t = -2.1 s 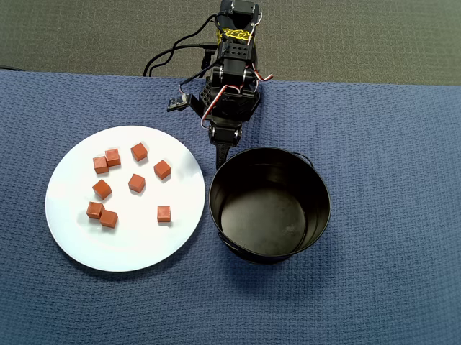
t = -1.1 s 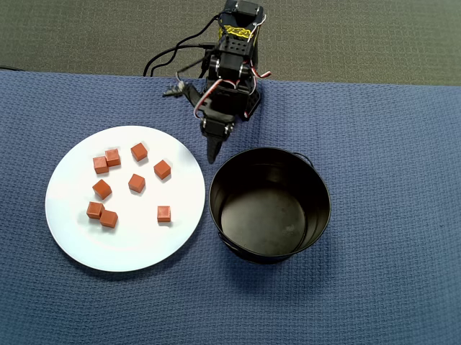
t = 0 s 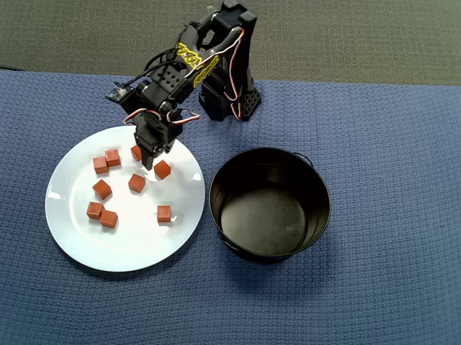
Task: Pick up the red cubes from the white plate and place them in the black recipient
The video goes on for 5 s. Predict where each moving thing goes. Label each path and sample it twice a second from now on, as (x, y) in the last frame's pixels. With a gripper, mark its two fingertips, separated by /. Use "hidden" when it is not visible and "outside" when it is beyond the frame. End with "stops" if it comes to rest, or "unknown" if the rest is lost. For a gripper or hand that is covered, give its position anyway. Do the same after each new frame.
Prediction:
red cube: (162, 170) (162, 170) (162, 170) (162, 170) (204, 194) (246, 218) (276, 242) (281, 247) stops
gripper: (167, 156)/(158, 164) (165, 160)/(155, 170) (170, 167)/(164, 176) (170, 168)/(168, 170) (173, 151)/(171, 153) (245, 178)/(244, 190) (170, 153)/(173, 170) (139, 178)/(155, 191) (136, 172)/(154, 183) (128, 173)/(146, 183) (122, 179)/(135, 186)

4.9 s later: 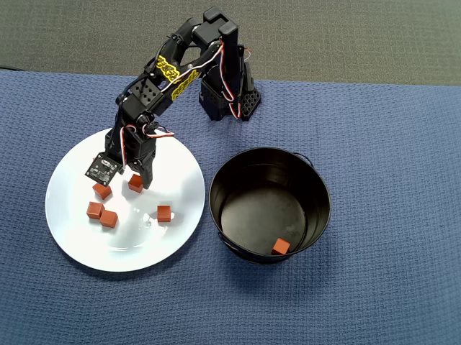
red cube: (137, 183) (132, 181) (151, 181) (186, 182) (221, 182) (248, 195) stops
red cube: (164, 213) (164, 213) (164, 213) (164, 213) (164, 213) (164, 213) (164, 213) (164, 209) (163, 204) (163, 198) (201, 210)
gripper: (123, 178)/(137, 186) (123, 182)/(126, 184) (123, 184)/(128, 187) (127, 179)/(129, 181) (189, 178)/(189, 179) (212, 192)/(218, 204) (166, 190)/(162, 206) (167, 205)/(167, 219) (164, 212)/(166, 221) (164, 198)/(164, 200) (240, 185)/(242, 193)

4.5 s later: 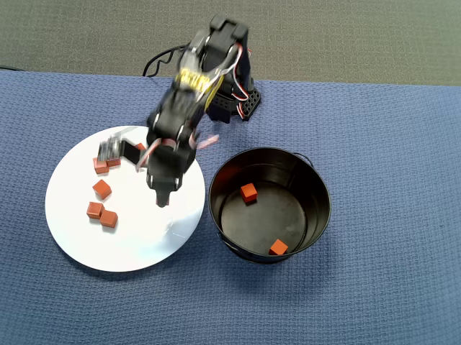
red cube: (278, 249) (283, 240) (288, 232) (291, 226) stops
red cube: (249, 193) (248, 192) (248, 192) (248, 192) (248, 192) (248, 192) (248, 192) (253, 189) (260, 188) (268, 186) (268, 186)
red cube: (163, 198) (201, 210) (239, 221) (261, 228) stops
red cube: (139, 152) (139, 152) (139, 152) (139, 152) (138, 151) (134, 150) (142, 158) (243, 210) (243, 225) (243, 241) (243, 241)
gripper: (164, 198)/(164, 200) (240, 185)/(242, 193) (168, 168)/(171, 185) (142, 151)/(149, 164) (130, 144)/(142, 154) (129, 151)/(133, 155) (139, 160)/(140, 162) (227, 168)/(242, 184) (134, 157)/(140, 170) (131, 157)/(136, 169) (117, 150)/(121, 161)

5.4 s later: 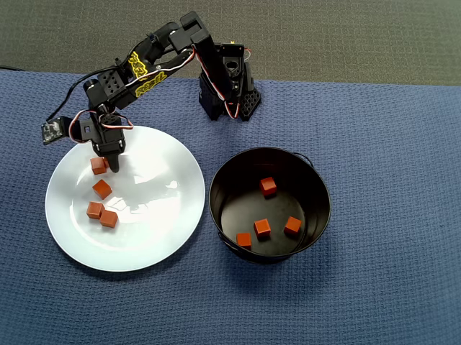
red cube: (268, 186) (268, 186) (269, 185) (280, 191) (285, 194) stops
red cube: (110, 159) (113, 155) (204, 178) (272, 212) (279, 221) stops
red cube: (98, 165) (98, 165) (98, 165) (98, 165) (98, 165) (98, 165) (98, 165) (98, 165) (99, 163) (119, 158) (208, 184)
gripper: (112, 155)/(115, 165) (113, 154)/(113, 156) (186, 158)/(186, 159) (177, 167)/(196, 194) (122, 166)/(128, 184) (112, 152)/(125, 169) (101, 152)/(109, 170) (100, 156)/(103, 171) (96, 160)/(97, 164) (100, 154)/(100, 156) (206, 164)/(207, 165)

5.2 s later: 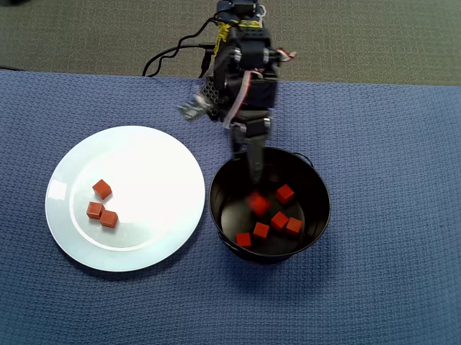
red cube: (285, 194) (284, 192) (284, 192) (284, 192) (284, 192) (284, 192) (284, 192) (284, 192) (286, 193) (293, 198) (292, 198)
red cube: (258, 203) (281, 209) (282, 210) (282, 210) (282, 210) (282, 210) (282, 210) (282, 210) (281, 210) stops
red cube: (102, 189) (102, 189) (102, 189) (102, 189) (102, 189) (101, 188) (95, 179) (126, 174) (241, 201) (281, 190) (280, 189)
gripper: (237, 166)/(249, 179) (132, 169)/(140, 194) (127, 173)/(133, 197) (117, 171)/(131, 194) (93, 175)/(109, 193) (92, 180)/(106, 195) (89, 185)/(91, 187) (99, 166)/(100, 168) (221, 177)/(232, 192) (112, 179)/(126, 198) (85, 184)/(100, 199)

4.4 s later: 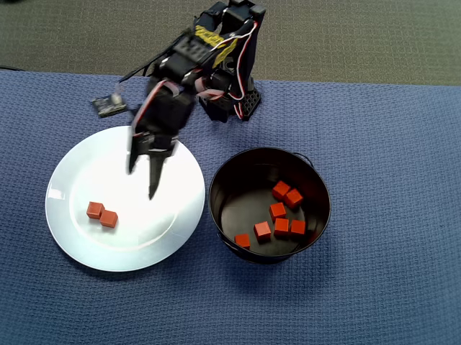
red cube: (95, 211) (95, 211) (95, 211) (93, 210) (88, 209) (84, 208) (78, 205) (70, 201) (124, 179) (230, 182) (270, 196)
gripper: (133, 177)/(146, 197) (85, 184)/(99, 200) (89, 188)/(104, 201) (84, 197)/(98, 208) (77, 201)/(88, 211) (73, 201)/(82, 210) (72, 203)/(79, 210) (64, 205)/(65, 207) (113, 170)/(114, 172) (228, 172)/(238, 183) (119, 185)/(137, 205)

